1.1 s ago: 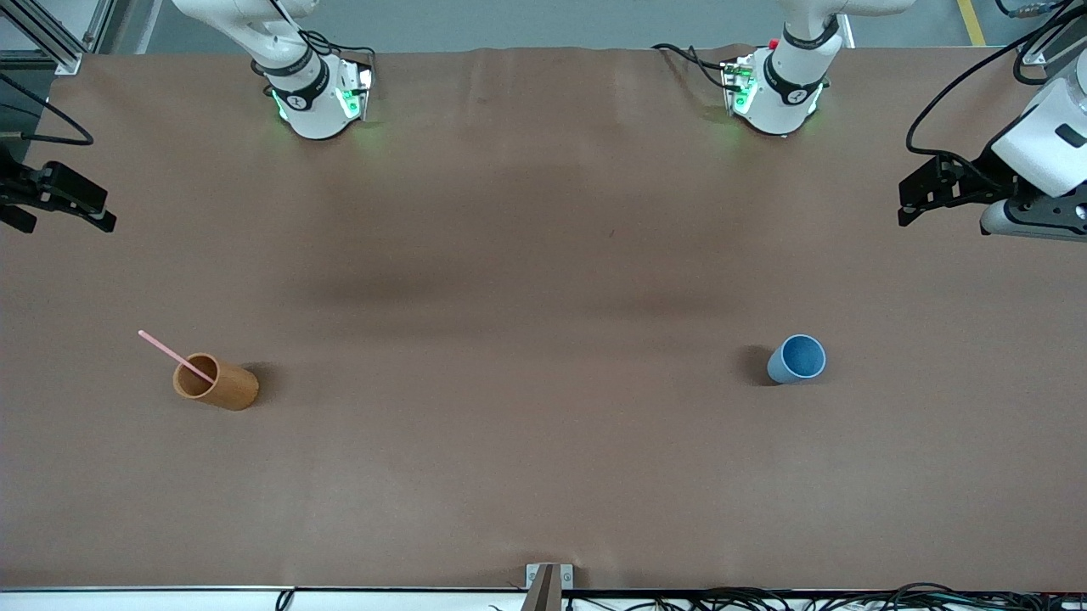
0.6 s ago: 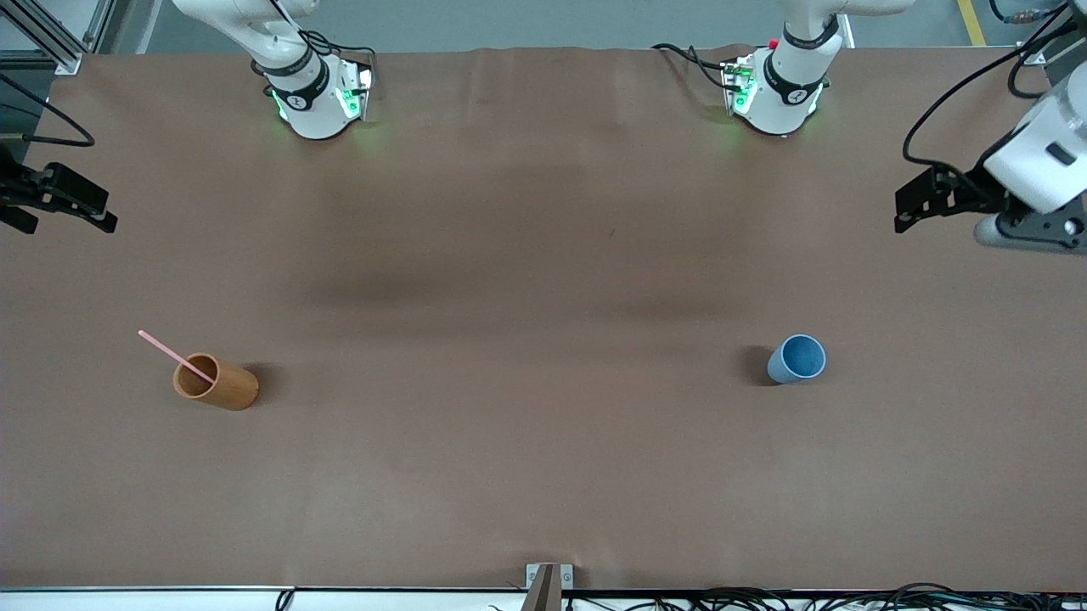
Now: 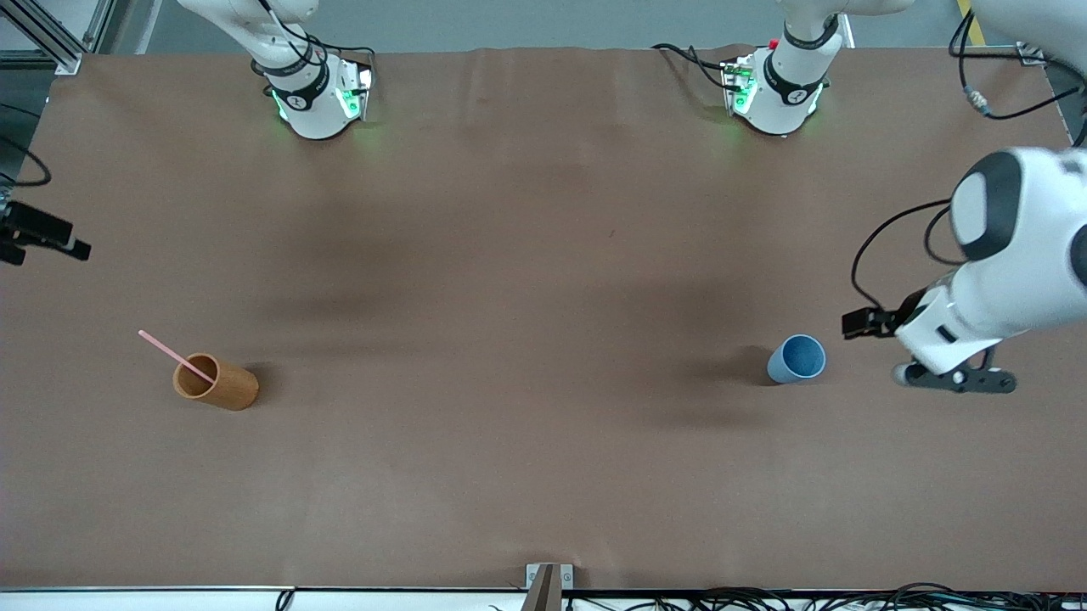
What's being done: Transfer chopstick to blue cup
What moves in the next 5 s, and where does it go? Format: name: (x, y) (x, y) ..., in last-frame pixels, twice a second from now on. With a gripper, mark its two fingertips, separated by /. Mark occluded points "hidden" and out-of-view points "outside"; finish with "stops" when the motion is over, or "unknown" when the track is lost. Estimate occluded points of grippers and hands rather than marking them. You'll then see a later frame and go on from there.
pink chopstick: (187, 363) (187, 363) (187, 363) (188, 364) (185, 365) (177, 359) (171, 340) (253, 318) (388, 278) (498, 262) (560, 278)
blue cup: (797, 360) (795, 360) (793, 360) (791, 360) (706, 337) (597, 315) (562, 323) (558, 333) stops
robot's left gripper: (849, 332)/(908, 336) (804, 351)/(854, 354) (802, 353)/(829, 354) (818, 361)/(820, 361) (722, 331)/(724, 330) (608, 310)/(610, 309) (579, 314)/(582, 313) (571, 323)/(579, 320) (590, 332)/(632, 317) (730, 321)/(791, 311) (871, 282)/(941, 283)
robot's right gripper: (25, 258)/(87, 254) (74, 321)/(112, 310) (137, 341)/(162, 330) (143, 340)/(154, 335) (149, 340)/(152, 338) (115, 341)/(119, 339) (111, 315)/(117, 314) (217, 283)/(225, 283) (370, 232)/(377, 233) (493, 209)/(500, 210) (556, 236)/(563, 236)

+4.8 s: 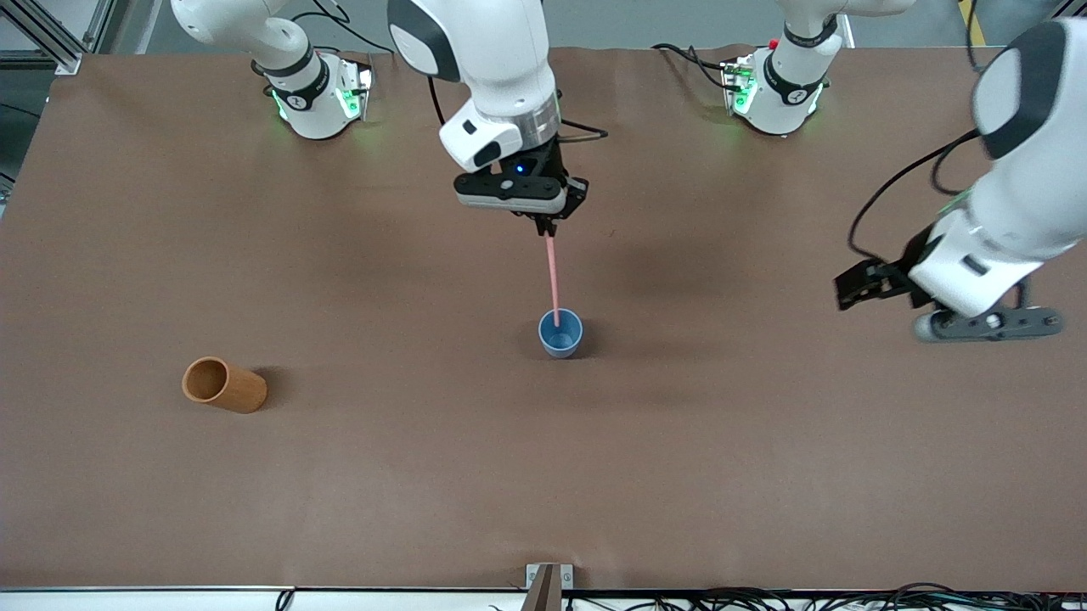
pink chopstick: (554, 278) (574, 279) (567, 289) (559, 298) (552, 305) stops
robot's left gripper: (839, 304)/(906, 301) (890, 238)/(965, 242) (889, 238)/(963, 242) (894, 238)/(967, 242) stops
robot's right gripper: (543, 230)/(549, 231) (569, 236)/(575, 237) (566, 247)/(572, 247) (563, 248)/(578, 249) (507, 254)/(553, 261) (326, 244)/(390, 261) (173, 244)/(240, 262) (74, 218)/(146, 229) (7, 205)/(85, 215) (35, 208)/(114, 214) (28, 222)/(101, 221)

